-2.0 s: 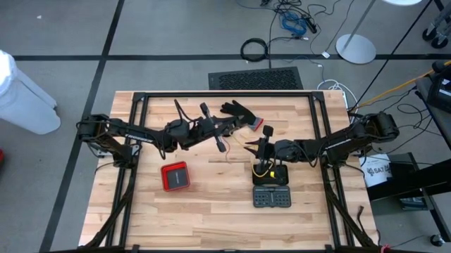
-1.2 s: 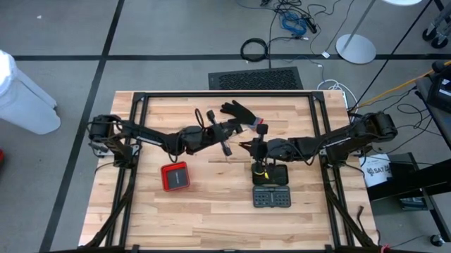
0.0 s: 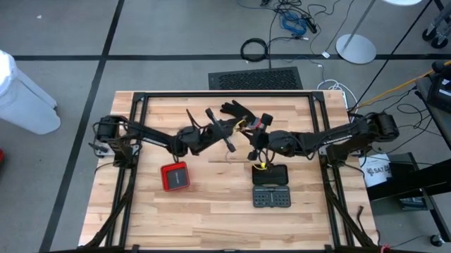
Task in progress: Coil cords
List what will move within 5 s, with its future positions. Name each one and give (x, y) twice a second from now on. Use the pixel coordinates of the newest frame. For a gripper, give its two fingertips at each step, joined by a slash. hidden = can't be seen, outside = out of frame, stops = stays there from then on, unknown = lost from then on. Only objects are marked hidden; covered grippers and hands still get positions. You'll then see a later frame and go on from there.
robot's left gripper: (241, 119)/(241, 119) (246, 119)/(246, 119) (247, 126)/(247, 126) (247, 127)/(247, 127) (247, 124)/(247, 124) (246, 121)/(246, 121) (247, 119)/(247, 119) (247, 120)/(247, 120) (248, 121)/(248, 121) (248, 115)/(248, 115) (249, 113)/(249, 113)
robot's right gripper: (241, 131)/(241, 131) (238, 129)/(238, 129) (252, 125)/(252, 125) (253, 127)/(253, 127) (258, 129)/(258, 127) (262, 136)/(262, 134) (265, 138)/(265, 135) (267, 137)/(268, 135) (268, 132)/(268, 132) (252, 124)/(252, 124) (244, 124)/(244, 123)

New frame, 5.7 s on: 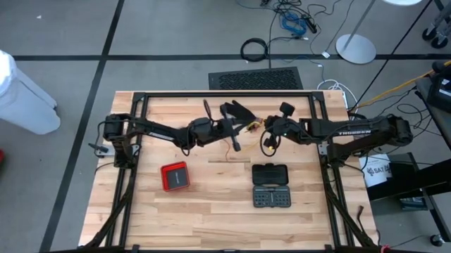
robot's left gripper: (252, 121)/(252, 121) (249, 111)/(249, 111) (248, 121)/(248, 121) stops
robot's right gripper: (264, 121)/(264, 121) (252, 119)/(252, 119) (271, 118)/(271, 118) (265, 130)/(265, 129) (259, 144)/(259, 140) (254, 149)/(254, 145) (254, 147)/(254, 144) (255, 145)/(255, 142) (253, 144)/(253, 141) (254, 142)/(254, 141) (261, 125)/(261, 125)

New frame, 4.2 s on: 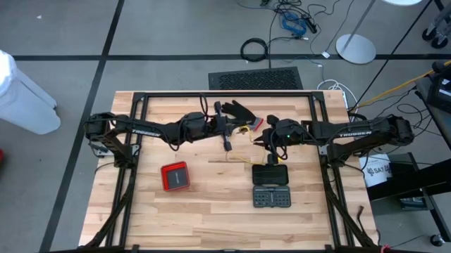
yellow cord: (247, 143) (247, 140) (247, 136) (245, 134) (243, 132) (242, 131) (246, 133) (247, 132) (249, 130) stops
robot's left gripper: (245, 122)/(245, 122) (245, 123)/(245, 123) (246, 120)/(246, 120) (243, 105)/(243, 105) (244, 105)/(244, 105) (243, 110)/(243, 110) (243, 118)/(243, 118) (246, 119)/(246, 119) (244, 111)/(244, 111) stops
robot's right gripper: (254, 143)/(254, 141) (257, 135)/(257, 135) (254, 124)/(254, 124) (236, 119)/(236, 119) (240, 119)/(240, 119) (239, 124)/(239, 124) (248, 124)/(248, 124) (252, 121)/(252, 121) (255, 128)/(256, 126) (264, 131)/(264, 129) (265, 136)/(266, 131)

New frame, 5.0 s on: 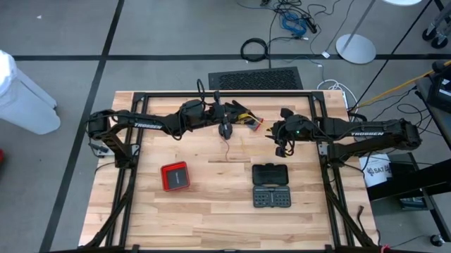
yellow cord: (252, 129) (252, 129) (253, 129) (253, 129) (252, 126) (249, 122) (247, 122) stops
robot's right gripper: (265, 136)/(266, 131) (269, 136)/(270, 132) (269, 135)/(269, 132) (270, 134)/(271, 131) (268, 126)/(268, 126) (247, 121)/(247, 120) (253, 118)/(253, 118) (246, 117)/(246, 117) (242, 114)/(242, 114) (239, 116)/(239, 116) (237, 120)/(237, 120)

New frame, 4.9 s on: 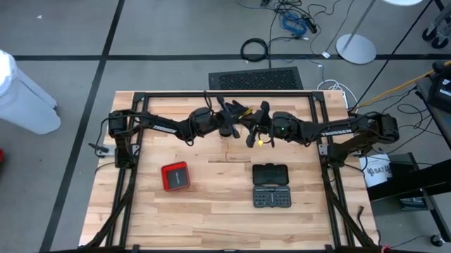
robot's right gripper: (237, 119)/(237, 119) (255, 121)/(255, 121) (255, 121)/(255, 121) (255, 126)/(255, 126) (257, 133)/(257, 132) (257, 134)/(257, 132) (256, 137)/(256, 135) (258, 138)/(258, 138) (246, 120)/(246, 120) (243, 118)/(243, 118) (240, 116)/(240, 116)

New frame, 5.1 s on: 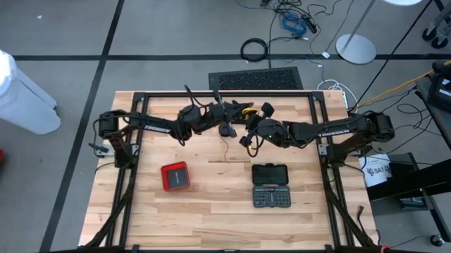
robot's left gripper: (247, 105)/(247, 105) (249, 112)/(249, 112) (249, 114)/(249, 115) (244, 105)/(244, 106) (241, 98)/(241, 98) (242, 99)/(242, 99) (244, 102)/(244, 102) stops
robot's right gripper: (241, 117)/(241, 117) (251, 120)/(251, 120) (257, 118)/(257, 118) (248, 115)/(248, 115) (244, 119)/(245, 118) (255, 120)/(255, 118) (266, 122)/(268, 119) (264, 121)/(266, 118) stops

